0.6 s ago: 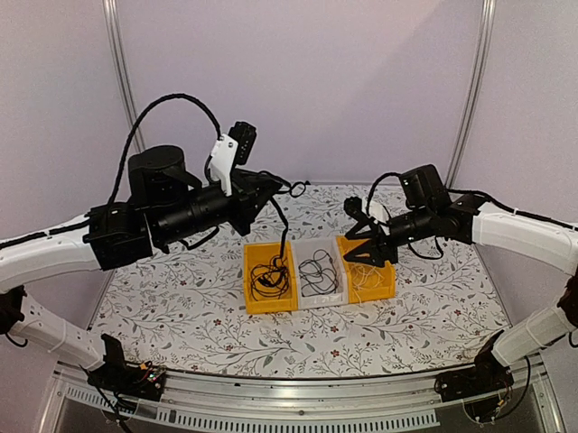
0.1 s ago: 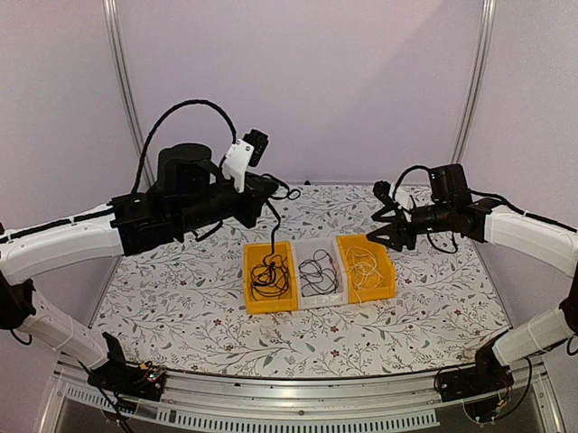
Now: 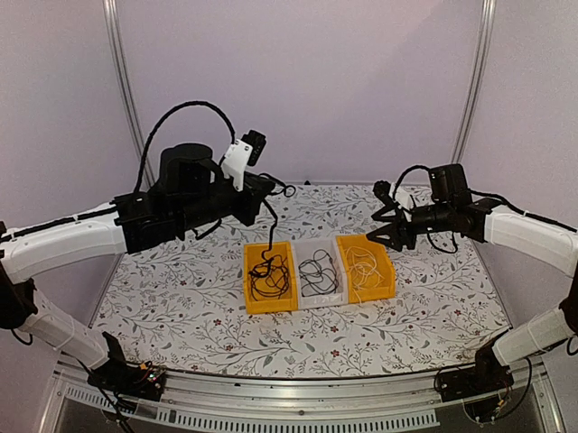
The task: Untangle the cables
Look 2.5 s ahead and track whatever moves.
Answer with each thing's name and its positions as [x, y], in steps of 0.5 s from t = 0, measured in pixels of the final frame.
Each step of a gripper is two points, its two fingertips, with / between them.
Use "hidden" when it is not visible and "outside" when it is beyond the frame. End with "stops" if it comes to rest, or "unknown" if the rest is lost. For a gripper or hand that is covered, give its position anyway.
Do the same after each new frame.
thick black cable: [270, 257] [270, 265] [270, 273] [270, 279] stops
robot's left gripper: [272, 184]/[273, 185] [269, 230]/[270, 230] [264, 269]/[264, 269] [275, 272]/[275, 272] [267, 271]/[276, 277] [251, 256]/[263, 263]

